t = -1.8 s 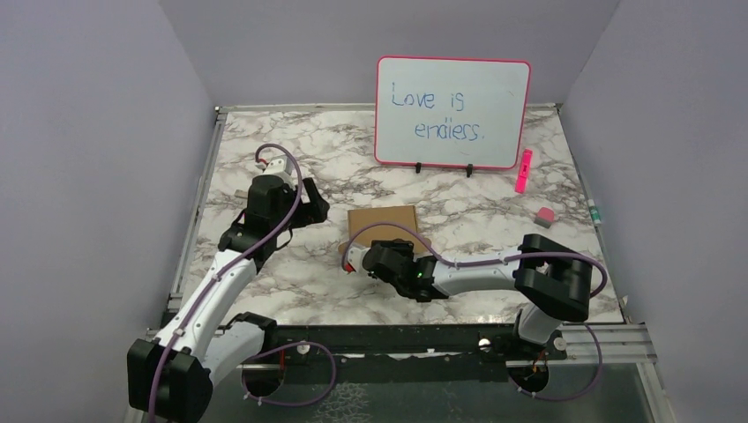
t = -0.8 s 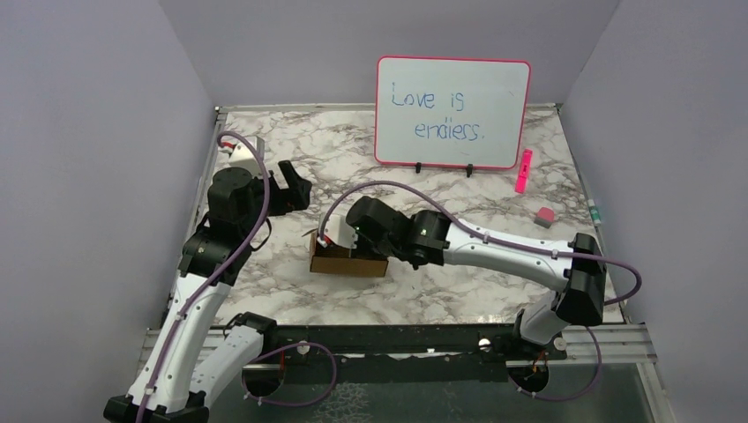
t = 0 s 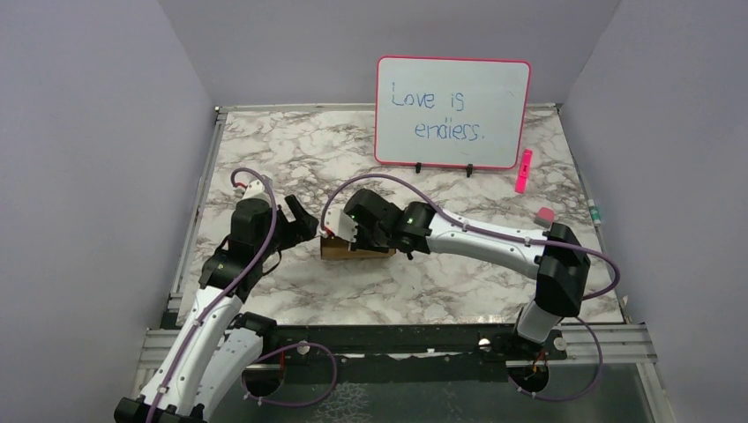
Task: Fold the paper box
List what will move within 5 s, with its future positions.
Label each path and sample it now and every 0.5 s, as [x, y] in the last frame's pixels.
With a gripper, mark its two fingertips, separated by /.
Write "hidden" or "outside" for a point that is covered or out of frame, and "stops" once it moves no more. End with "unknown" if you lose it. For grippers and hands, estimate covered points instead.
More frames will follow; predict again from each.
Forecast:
robot's left gripper: [290, 228]/[316, 220] [293, 232]/[318, 224] [296, 228]/[322, 224] [296, 216]/[324, 216] [299, 201]/[326, 211] [311, 201]/[333, 216] [320, 208]/[334, 220] [328, 213]/[332, 215] stops
robot's right gripper: [371, 239]/[371, 238] [371, 230]/[372, 229] [377, 240]/[379, 228] [384, 233]/[396, 212] [404, 251]/[417, 239] [404, 245]/[415, 237] [402, 242]/[405, 240] [400, 239]/[401, 238] [400, 235]/[401, 234] [398, 230]/[400, 229] [398, 227]/[401, 227]

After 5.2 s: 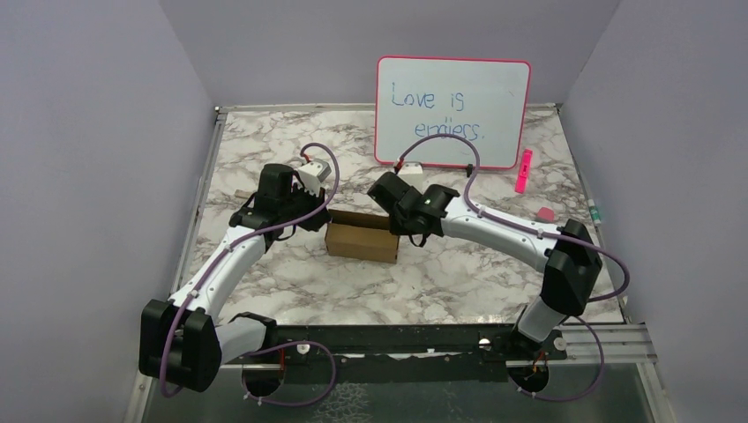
robot's left gripper: [331, 216]/[332, 217] [330, 217]/[331, 217] [329, 220]/[329, 221] [329, 220]/[330, 221] [329, 220]/[329, 220] [327, 220]/[328, 221] [326, 221]/[327, 222] [326, 221]/[327, 221] [326, 221]/[327, 222] [327, 226]/[328, 226] [329, 238]/[330, 238]

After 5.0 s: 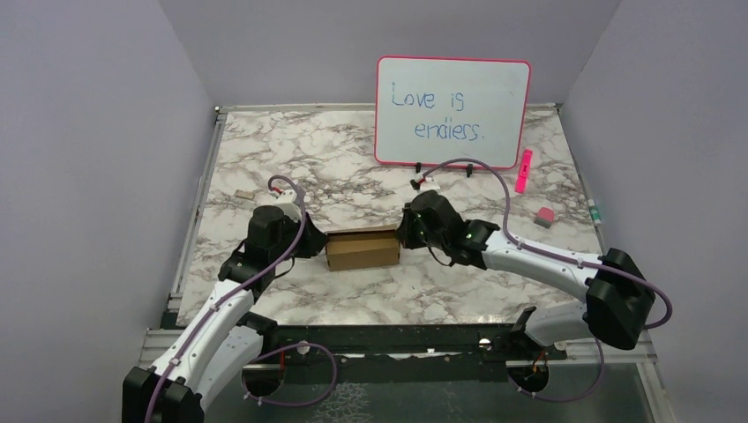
brown cardboard box: [363, 249] [367, 250] [367, 250] [367, 251] [367, 255] [363, 268] stops
robot's left gripper: [329, 238]/[330, 238] [330, 247]/[338, 247] [324, 249]/[332, 247] [337, 271]/[338, 271] [343, 273]/[344, 273] [347, 251]/[347, 251] [347, 244]/[348, 244] [350, 243]/[350, 242] [355, 239]/[356, 239] [358, 231]/[359, 231] [349, 236]/[351, 235]
robot's right gripper: [396, 235]/[396, 235] [400, 245]/[405, 243] [393, 228]/[407, 221] [365, 222]/[376, 215] [368, 239]/[377, 233] [377, 248]/[385, 242] [387, 230]/[398, 225] [374, 234]/[380, 232] [369, 235]/[374, 233] [368, 227]/[373, 225] [362, 251]/[368, 247]

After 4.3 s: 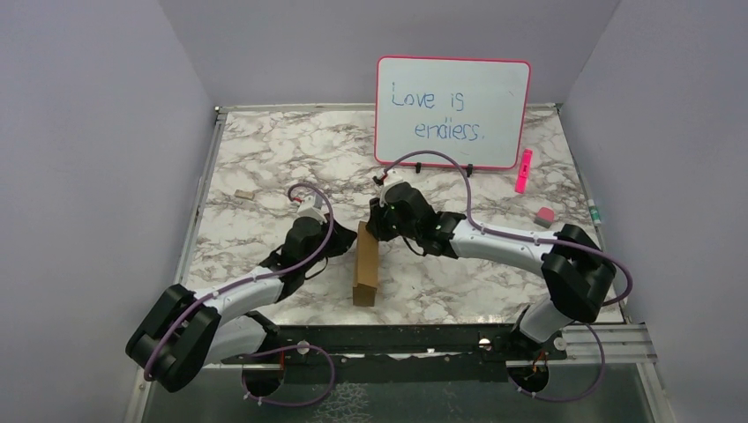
robot's left gripper: [356, 233]/[357, 233] [356, 227]/[357, 226] [345, 255]/[347, 254] [349, 266]/[351, 265] [355, 263]/[357, 263] [350, 265]/[352, 264] [351, 267]/[353, 266] [352, 266]/[355, 265] [351, 267]/[353, 267] [343, 267]/[346, 267] [343, 248]/[349, 246]
robot's right gripper: [366, 228]/[371, 225] [369, 233]/[376, 229] [360, 276]/[366, 271] [353, 283]/[359, 278] [358, 278]/[364, 273] [366, 277]/[373, 270] [359, 281]/[363, 277] [353, 283]/[356, 279] [353, 282]/[356, 279] [352, 279]/[355, 276] [360, 257]/[366, 250]

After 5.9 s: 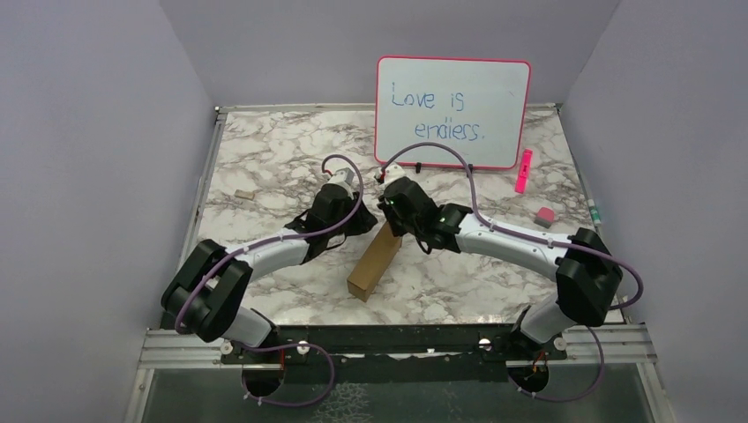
brown cardboard box: [375, 261] [376, 262] [378, 264] [378, 264] [378, 264] [373, 258] [372, 241] [389, 231] [386, 235] stops
robot's left gripper: [371, 220]/[377, 220] [377, 225]/[382, 225] [364, 217]/[377, 216] [367, 237]/[388, 242] [371, 239]/[397, 249] [368, 241]/[389, 250] [357, 221]/[371, 218] [374, 213]/[386, 207] [354, 224]/[377, 213] [303, 211]/[329, 197] [251, 195]/[286, 190]
robot's right gripper: [389, 219]/[392, 217] [384, 223]/[386, 221] [384, 220]/[391, 216] [407, 232]/[436, 224] [427, 231]/[460, 228] [431, 231]/[465, 228] [432, 231]/[466, 229] [435, 232]/[468, 230] [437, 231]/[470, 229] [453, 227]/[488, 227] [482, 221]/[517, 224]

